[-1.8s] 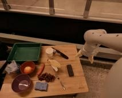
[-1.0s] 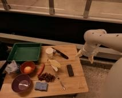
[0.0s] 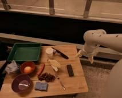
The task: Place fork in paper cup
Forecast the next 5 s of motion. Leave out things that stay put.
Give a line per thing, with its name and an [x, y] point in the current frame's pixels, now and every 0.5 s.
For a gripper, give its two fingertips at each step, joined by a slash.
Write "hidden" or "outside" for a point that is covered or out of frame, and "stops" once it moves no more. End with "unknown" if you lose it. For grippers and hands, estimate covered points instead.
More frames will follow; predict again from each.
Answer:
robot's right gripper: [78, 57]/[92, 62] [75, 58]/[90, 61] [66, 60]/[80, 60] [63, 62]/[77, 61] [60, 66]/[74, 65] [57, 71]/[70, 69] [56, 73]/[69, 70] [55, 75]/[68, 72] [54, 78]/[67, 75] [54, 82]/[66, 78] [54, 82]/[66, 78]

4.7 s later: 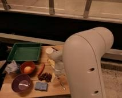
metal fork: [60, 82] [60, 82] [60, 82] [60, 82] hidden hidden hidden hidden [62, 81] [67, 78] [70, 71]
robot's right gripper: [54, 82]/[66, 78] [54, 83]/[66, 79] [55, 83]/[67, 79] [54, 84]/[66, 79] [54, 85]/[65, 80] [57, 84]/[61, 82] [59, 83]/[60, 82] [59, 83]/[60, 82] [62, 79]/[63, 79] [67, 77]/[69, 77] [71, 71]/[72, 71]

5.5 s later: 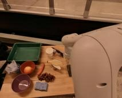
metal fork: [68, 63] [63, 56] [60, 52] [60, 51] [55, 49] [50, 46] [47, 43] [45, 41] [45, 41] [48, 42] [49, 43]
robot's right gripper: [69, 63]/[70, 63] [64, 57]/[65, 57] [60, 52]/[62, 51] [60, 52]/[61, 51] [56, 48]/[57, 48] [50, 45]/[51, 45] [48, 43]/[49, 42] [46, 41]/[47, 41] [46, 41]/[47, 41] [49, 42]/[50, 41] [50, 43]/[52, 43]

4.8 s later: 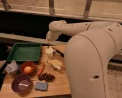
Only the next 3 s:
metal fork: [48, 42] [50, 44] [50, 45] [50, 45] [48, 45] [49, 47] [49, 49]
robot's right gripper: [50, 42]/[51, 42] [52, 44]/[53, 44] [52, 44]/[53, 44] [51, 44]/[52, 44] [49, 44]/[50, 44] [50, 46]/[51, 46] [50, 49]/[51, 48]

